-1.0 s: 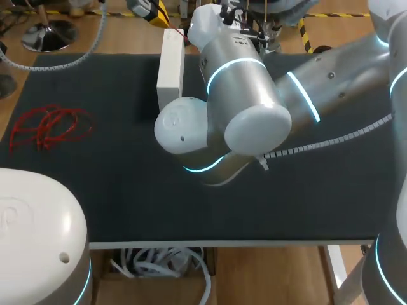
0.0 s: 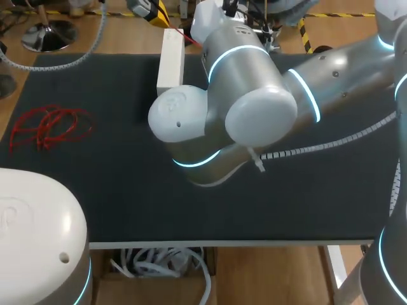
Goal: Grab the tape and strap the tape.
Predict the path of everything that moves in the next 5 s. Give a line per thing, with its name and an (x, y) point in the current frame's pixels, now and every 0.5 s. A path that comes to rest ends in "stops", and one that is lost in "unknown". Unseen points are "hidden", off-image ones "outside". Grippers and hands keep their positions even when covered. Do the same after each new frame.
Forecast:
red cord: (192, 38) (196, 33) (213, 19) (215, 13) (213, 11) (211, 9) (209, 8) (207, 6) stops
robot's right gripper: outside outside outside outside outside outside (192, 0) (189, 1) (189, 3) (186, 3) (184, 5)

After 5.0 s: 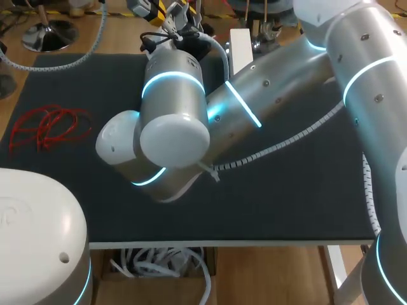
red cord: (205, 8) (205, 8) (205, 8) (205, 9) (205, 10) (204, 12) (203, 13) (201, 14) (199, 14) stops
robot's right gripper: (184, 5) (190, 4) (188, 1) (186, 2) (184, 5) (181, 7) (178, 10) stops

